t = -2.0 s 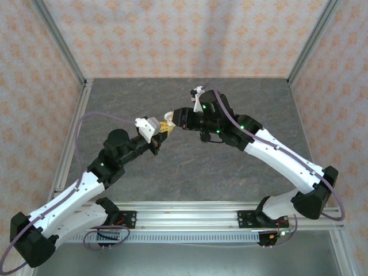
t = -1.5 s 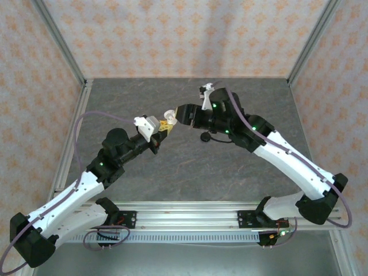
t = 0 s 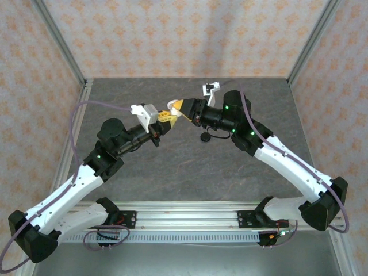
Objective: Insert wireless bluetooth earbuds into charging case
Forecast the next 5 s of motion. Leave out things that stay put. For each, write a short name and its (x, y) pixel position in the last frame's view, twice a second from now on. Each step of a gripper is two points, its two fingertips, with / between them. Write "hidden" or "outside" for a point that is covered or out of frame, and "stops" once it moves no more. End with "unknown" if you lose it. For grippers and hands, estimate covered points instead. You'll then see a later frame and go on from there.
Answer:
white charging case: (175, 109) (175, 108) (176, 108) (177, 111) (178, 117) (180, 122) (181, 126) (185, 126) (186, 125) (186, 122) (185, 112)
white earbud: (174, 109) (175, 109) (175, 109) (177, 112) (179, 117) (181, 122) (182, 126) hidden hidden hidden hidden
robot's left gripper: (174, 114)/(174, 115) (174, 110)/(179, 118) (176, 110)/(180, 115) (177, 111)/(179, 113) (180, 118)/(181, 120) (178, 125)/(179, 128) (180, 129)/(181, 132) (184, 127)/(185, 129) (185, 124)/(186, 127) (185, 123)/(186, 125) (184, 113)/(185, 115)
robot's right gripper: (175, 110)/(178, 111) (176, 111)/(179, 112) (177, 111)/(179, 112) (178, 110)/(181, 110) (183, 111)/(190, 111) (188, 109)/(193, 109) (180, 117)/(182, 117) (186, 121)/(187, 120) (189, 123)/(190, 122) (192, 120)/(197, 117) (191, 116)/(196, 112)

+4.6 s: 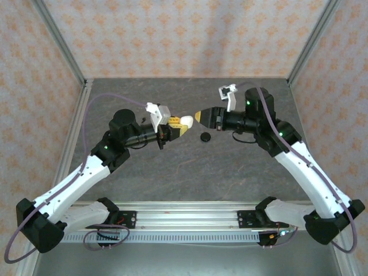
white charging case: (186, 122) (185, 110) (192, 112) (192, 112) (187, 117) (181, 122) (175, 124) (168, 123) stops
robot's left gripper: (184, 122)/(185, 124) (184, 111)/(185, 113) (191, 113)/(192, 115) (192, 112)/(192, 114) (184, 106)/(190, 114) (155, 107)/(175, 117) (138, 113)/(159, 119) (133, 118)/(154, 126) (130, 118)/(151, 125) (141, 120)/(160, 128) (152, 127)/(170, 135)
robot's right gripper: (195, 120)/(200, 117) (191, 114)/(195, 110) (191, 112)/(193, 107) (190, 112)/(191, 110) (190, 110)/(191, 109) (185, 117)/(187, 117) (169, 121)/(171, 122) (166, 121)/(169, 122) (170, 122)/(177, 124) (189, 120)/(199, 120) (203, 134)/(214, 134)

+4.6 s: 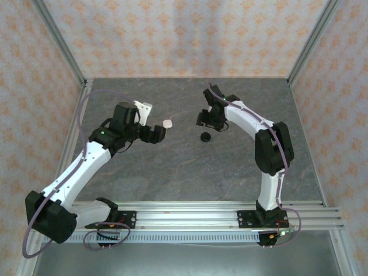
robot's left gripper: (145, 122)/(163, 130) (152, 127)/(170, 135) (152, 128)/(170, 136) (150, 128)/(168, 133) (148, 122)/(164, 124) (157, 124)/(167, 124) (161, 128)/(168, 128) (166, 132)/(171, 132) (169, 132)/(171, 132) (164, 131)/(172, 131) (169, 133)/(171, 133)
robot's right gripper: (198, 127)/(208, 127) (203, 135)/(214, 134) (196, 138)/(208, 136) (200, 139)/(207, 137) (186, 133)/(192, 128) (171, 135)/(175, 127) (168, 134)/(172, 126) (170, 137)/(173, 129) stops

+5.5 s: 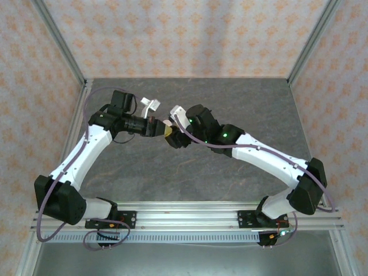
round black charging case: hidden (169, 123) (166, 108) (168, 106) (170, 105) (177, 104) (184, 104) (184, 106) (184, 107) (182, 109) (176, 115)
robot's left gripper: (169, 131)/(170, 131) (165, 123)/(166, 123) (161, 107)/(161, 107) (164, 108)/(164, 108) (165, 105)/(165, 105) (158, 107)/(167, 110) (171, 105)/(178, 113) (180, 103)/(183, 108) (183, 107)/(184, 109) (182, 109)/(182, 110) (175, 116)/(176, 116)
robot's right gripper: (167, 139)/(174, 126) (185, 112)/(195, 104) (177, 105)/(180, 104) (172, 107)/(173, 106) (171, 104)/(171, 104) (177, 103)/(178, 102) (187, 102)/(188, 101) (186, 106)/(187, 104) (186, 107)/(187, 105) (184, 108)/(187, 106) (189, 104)/(193, 102)

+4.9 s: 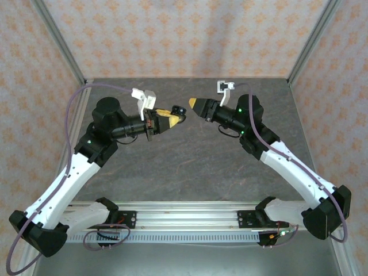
round black charging case: (178, 114) (164, 121) (150, 128) (142, 133) (141, 136) (136, 139) (131, 143) (132, 145) (139, 145) (147, 143) (150, 143)
black earbud: hidden hidden hidden (143, 120) (143, 120) hidden hidden hidden hidden (186, 151) (191, 154)
robot's left gripper: (175, 115)/(176, 116) (156, 122)/(157, 123) (144, 131)/(145, 132) (140, 137)/(141, 138) (137, 139)/(138, 140) (136, 141)/(137, 142) (128, 147)/(129, 148) (128, 148)/(129, 149) (139, 148)/(140, 149) (146, 145)/(147, 146) (147, 146)/(148, 147)
robot's right gripper: (189, 104)/(193, 102) (183, 104)/(189, 104) (152, 111)/(160, 112) (144, 116)/(152, 116) (139, 115)/(146, 116) (137, 117)/(143, 117) (140, 124)/(142, 124) (143, 132)/(144, 131) (169, 147)/(170, 147) (184, 148)/(185, 147) (189, 151)/(192, 150)

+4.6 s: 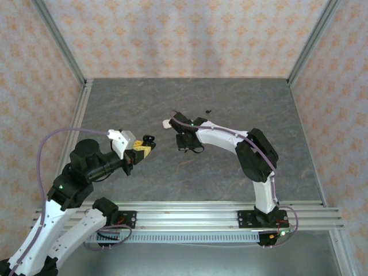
round black charging case: (148, 142) (150, 143) (151, 143) (152, 143) (153, 143) (154, 144) (158, 142) (164, 137) (172, 129) (173, 124) (174, 124)
black earbud: (186, 151) (192, 155) (192, 155) (192, 155) (193, 155) (193, 155) hidden hidden hidden hidden hidden
robot's left gripper: (146, 145)/(147, 146) (148, 146)/(149, 147) (148, 146)/(149, 147) (151, 145)/(152, 146) (151, 145)/(152, 146) (152, 146)/(152, 147) (155, 147)/(155, 148) (160, 140)/(161, 141) (169, 132)/(170, 133) (172, 126)/(172, 127) (172, 126)/(172, 127)
robot's right gripper: (184, 148)/(186, 147) (189, 152)/(193, 151) (188, 147)/(196, 146) (191, 154)/(198, 155) (190, 155)/(196, 156) (192, 155)/(195, 156) (198, 146)/(200, 146) (199, 127)/(201, 127) (195, 117)/(196, 117) (182, 119)/(182, 119) (176, 120)/(176, 120)

